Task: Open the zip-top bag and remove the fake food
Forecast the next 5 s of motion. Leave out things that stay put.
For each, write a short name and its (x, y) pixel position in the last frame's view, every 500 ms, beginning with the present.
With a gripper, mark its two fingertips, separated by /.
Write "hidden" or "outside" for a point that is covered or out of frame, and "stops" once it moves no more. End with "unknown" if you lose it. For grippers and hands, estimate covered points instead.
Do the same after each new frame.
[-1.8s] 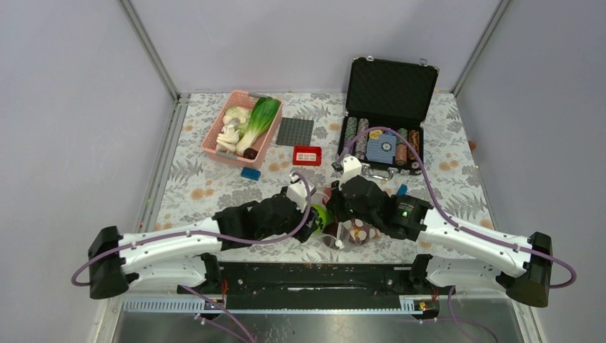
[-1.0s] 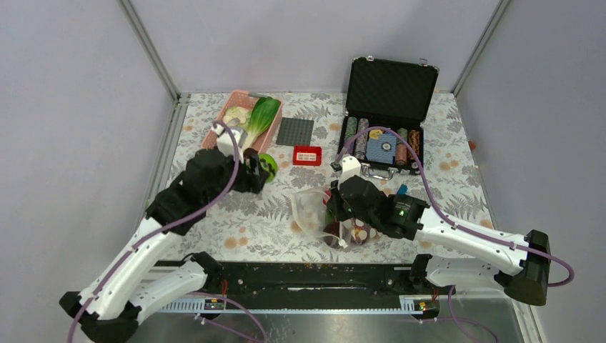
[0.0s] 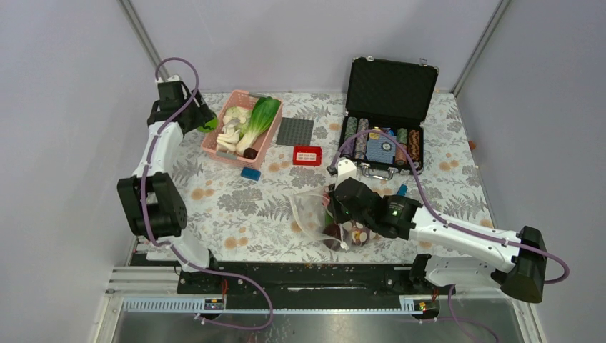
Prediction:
clear polka-dot zip-top bag: (334, 220) (334, 220) (333, 220) (334, 220) (335, 217) (334, 213) (334, 213) (339, 215) (342, 216) (344, 217) (347, 218)
small striped toy watermelon: (205, 121) (212, 126) (219, 130) stops
robot's left gripper: (195, 125)/(211, 116) (206, 130)/(221, 122) (210, 133)/(226, 125) (205, 140)/(229, 129) (201, 132)/(228, 122) (248, 179)/(267, 181) (294, 207)/(310, 214) (307, 204)/(325, 219) (315, 211)/(333, 228) (320, 211)/(339, 227) (326, 219)/(344, 234)
robot's right gripper: (328, 207)/(328, 207) (328, 207)/(328, 207) (329, 207)/(329, 207) (329, 207)/(329, 207) (331, 205)/(331, 205) (323, 195)/(323, 195) (323, 199)/(323, 199) (327, 201)/(327, 201) (327, 202)/(327, 202) stops

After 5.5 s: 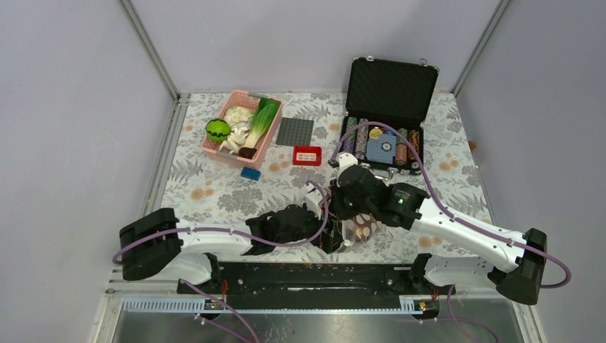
clear polka-dot zip-top bag: (349, 218) (349, 218) (342, 218) (337, 217) (335, 216) (335, 217) (335, 217) (335, 217) (335, 216) (336, 210) (337, 206)
dark maroon toy fruit: (329, 237) (329, 236) (310, 223) (285, 184) (259, 121) (249, 94) (249, 97) stops
green toy bell pepper: hidden hidden hidden (331, 226) (331, 227) (331, 227) (331, 227) (331, 227) (331, 225) (331, 218) (332, 213)
red toy bell pepper: hidden hidden hidden (328, 208) (329, 208) (329, 208) (329, 208) (329, 208) (329, 207) (333, 200) (335, 194)
robot's left gripper: (330, 226)/(348, 241) (329, 229)/(344, 240) (308, 216)/(324, 227) (270, 181)/(291, 187) (242, 119)/(265, 119) (239, 91)/(257, 86) (235, 94)/(252, 88) (230, 94)/(251, 88) (226, 92)/(249, 84) (223, 100)/(248, 93) (226, 146)/(252, 143)
robot's right gripper: (329, 208)/(329, 208) (330, 207)/(330, 207) (329, 203)/(329, 203) (333, 201)/(333, 201) (334, 206)/(334, 206) (334, 206)/(334, 206) (335, 205)/(335, 205) (335, 206)/(335, 206) (333, 205)/(333, 205) (334, 200)/(334, 200) (356, 175)/(356, 175)

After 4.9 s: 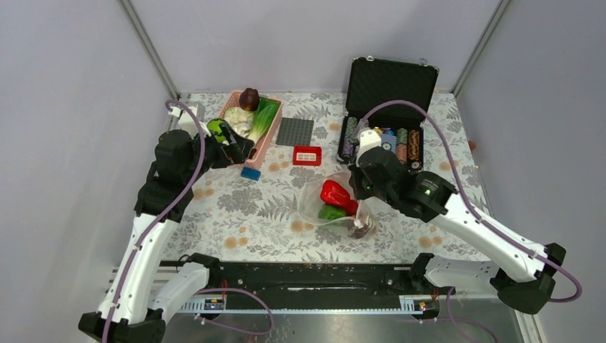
robot's left gripper: (227, 145)/(253, 141) (225, 156)/(251, 153) (230, 177)/(254, 174) (258, 202)/(276, 207) (291, 206)/(309, 213) (305, 202)/(320, 207) (310, 209)/(329, 216) (316, 212)/(333, 220) (320, 211)/(334, 218) (328, 214)/(342, 223) (331, 212)/(346, 221)
robot's right gripper: (350, 181)/(350, 181) (370, 159)/(370, 159) (316, 208)/(316, 208) (314, 203)/(314, 203) (318, 201)/(318, 201) (318, 200)/(318, 200) (319, 200)/(319, 200) (319, 199)/(319, 199) (318, 201)/(318, 201) (323, 199)/(323, 199) (326, 199)/(326, 199)

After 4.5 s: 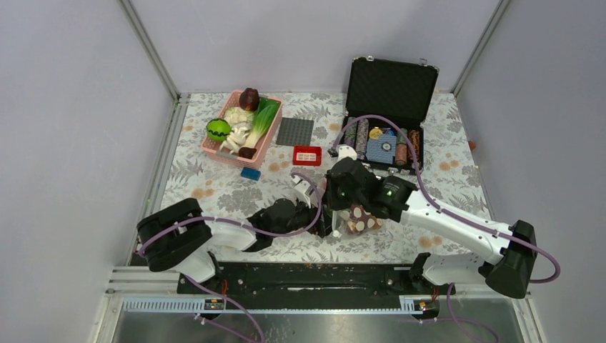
green toy bell pepper: (342, 215) (342, 214) (342, 213) (341, 212) (339, 212) (332, 210) (324, 208) (320, 211) (325, 219) stops
red toy bell pepper: hidden hidden (340, 187) (340, 187) (340, 188) (340, 192) (340, 197) stops
robot's left gripper: (328, 214)/(342, 222) (331, 212)/(346, 221) (327, 209)/(344, 216) (323, 209)/(339, 214) (323, 209)/(334, 211) (317, 207)/(327, 210) (311, 211)/(321, 216) (298, 208)/(310, 213) (256, 159)/(271, 161) (291, 208)/(309, 220) (318, 211)/(337, 223)
robot's right gripper: (323, 199)/(323, 199) (326, 199)/(326, 199) (327, 199)/(327, 199) (327, 199)/(327, 199) (326, 200)/(326, 200) (329, 202)/(329, 202) (333, 202)/(333, 202) (336, 202)/(336, 202) stops

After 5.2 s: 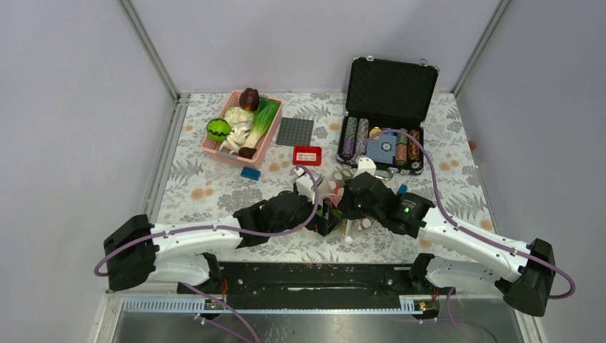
green toy bell pepper: (329, 218) (331, 218) (332, 217) (332, 215) (326, 216) (298, 200) (257, 146) (255, 132) stops
robot's left gripper: (321, 207)/(341, 219) (318, 206)/(338, 218) (315, 207)/(337, 218) (320, 211)/(336, 218) (316, 208)/(332, 216) (287, 204)/(304, 211) (239, 140)/(259, 137) (247, 122)/(263, 116) (250, 128)/(265, 121) (247, 132)/(262, 124) (241, 133)/(260, 124)

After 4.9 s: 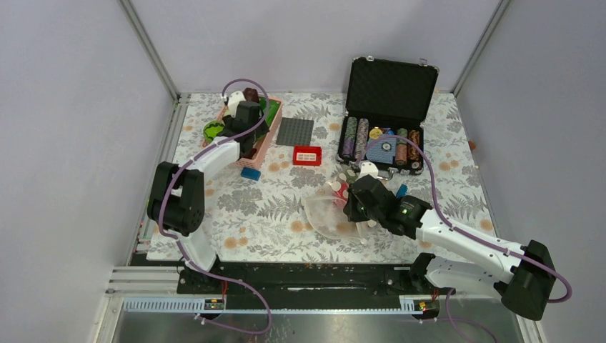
clear polka-dot zip-top bag: (339, 207) (339, 207) (339, 207) (343, 205) (338, 204) (339, 202) (352, 195) (368, 190) (353, 205) (341, 216) (344, 214)
red toy bell pepper: (344, 193) (344, 193) (344, 193) (345, 201) hidden hidden (341, 200) (360, 193) (354, 210) (348, 222) (344, 219)
robot's left gripper: (243, 132)/(259, 125) (238, 135)/(261, 124) (237, 117)/(262, 105) (261, 154)/(285, 151) (265, 198)/(285, 198) (284, 203)/(303, 205) (280, 194)/(297, 196) (267, 195)/(286, 196) (265, 197)/(283, 197) (282, 202)/(299, 204) (302, 211)/(315, 215)
robot's right gripper: (345, 209)/(345, 209) (345, 209)/(345, 209) (345, 209)/(345, 209) (345, 201)/(345, 201) (323, 202)/(323, 202) (330, 200)/(330, 200) (363, 165)/(363, 165) (378, 163)/(378, 163) (325, 206)/(325, 206) (322, 210)/(322, 210) (325, 205)/(325, 205)

